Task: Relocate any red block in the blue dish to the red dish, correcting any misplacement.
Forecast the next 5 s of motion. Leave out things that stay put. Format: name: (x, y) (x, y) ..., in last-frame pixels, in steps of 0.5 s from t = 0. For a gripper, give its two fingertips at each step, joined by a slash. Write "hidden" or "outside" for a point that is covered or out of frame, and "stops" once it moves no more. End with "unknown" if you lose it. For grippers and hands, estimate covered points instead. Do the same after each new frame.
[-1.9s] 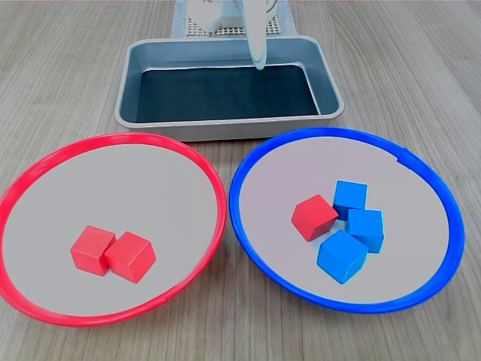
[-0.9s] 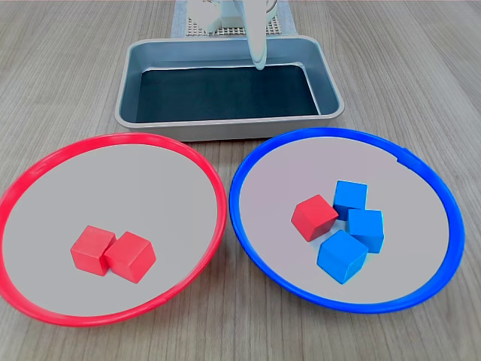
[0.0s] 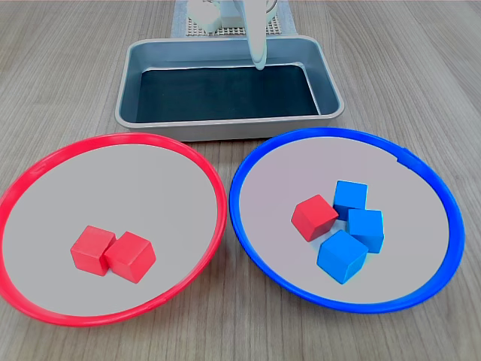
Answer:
white robot gripper: (260, 68)/(258, 62) (260, 68)/(258, 62) (260, 68)/(258, 62) (264, 35)/(268, 26) (284, 92)/(298, 91) (290, 169)/(315, 178) (294, 201)/(339, 223) (292, 204)/(335, 231) (290, 208)/(331, 239) (293, 204)/(325, 238) (295, 199)/(322, 235)

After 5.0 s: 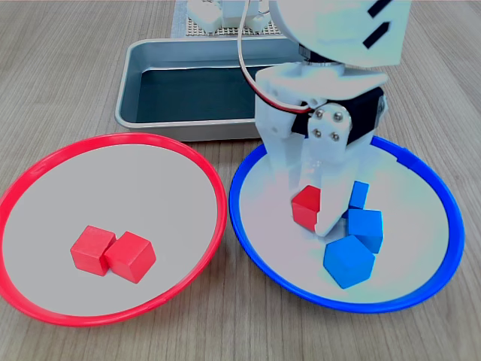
red cube: (313, 209) (273, 162) (173, 150) (118, 168) (129, 191) (137, 221) (138, 227) stops
white robot gripper: (295, 199)/(322, 235) (251, 168)/(278, 187) (151, 159)/(172, 175) (100, 169)/(116, 193) (116, 186)/(130, 216) (125, 199)/(154, 240) (124, 181)/(159, 218) (163, 105)/(167, 108) (234, 55)/(235, 48) (262, 57)/(261, 48) (260, 70)/(259, 63)

